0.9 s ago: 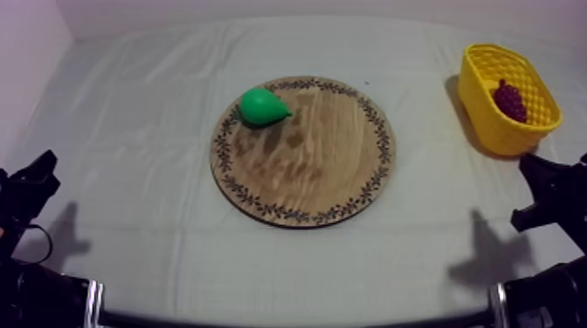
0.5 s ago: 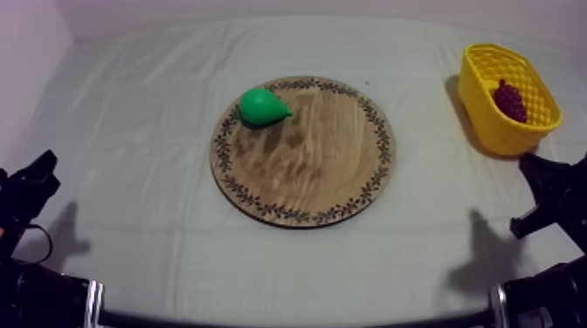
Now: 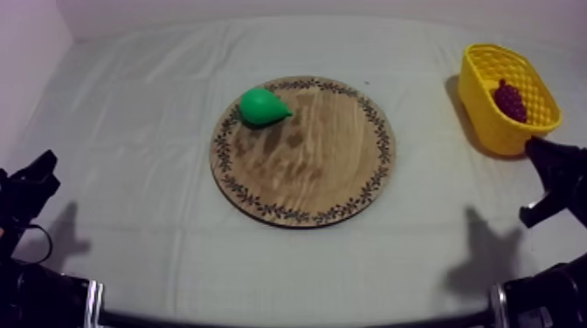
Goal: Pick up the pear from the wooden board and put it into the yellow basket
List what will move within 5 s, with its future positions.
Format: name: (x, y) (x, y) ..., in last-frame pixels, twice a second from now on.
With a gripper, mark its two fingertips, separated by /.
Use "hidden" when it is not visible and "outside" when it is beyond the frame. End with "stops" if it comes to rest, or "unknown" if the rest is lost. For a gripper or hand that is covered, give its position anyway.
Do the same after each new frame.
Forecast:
robot's right gripper: (531, 147)/(532, 147) (525, 63)/(526, 62) outside outside (282, 15)/(282, 15) (275, 47)/(279, 38) (263, 79)/(281, 27) (260, 102)/(278, 55) (258, 117)/(273, 74) (261, 113)/(271, 86) (277, 27)/(293, 2)

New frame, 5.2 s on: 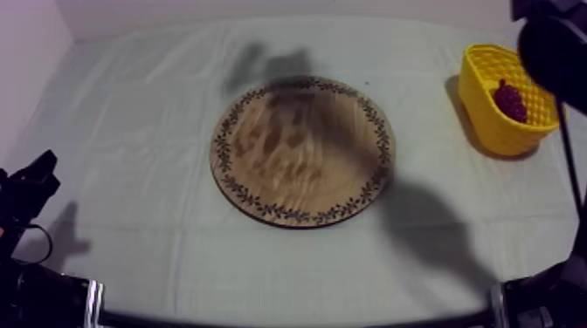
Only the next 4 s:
robot's right gripper: outside outside outside (515, 69)/(543, 68) (505, 75)/(551, 74) (526, 72)/(570, 70) (526, 141)/(552, 132) (533, 160)/(536, 159) (530, 162)/(530, 162)

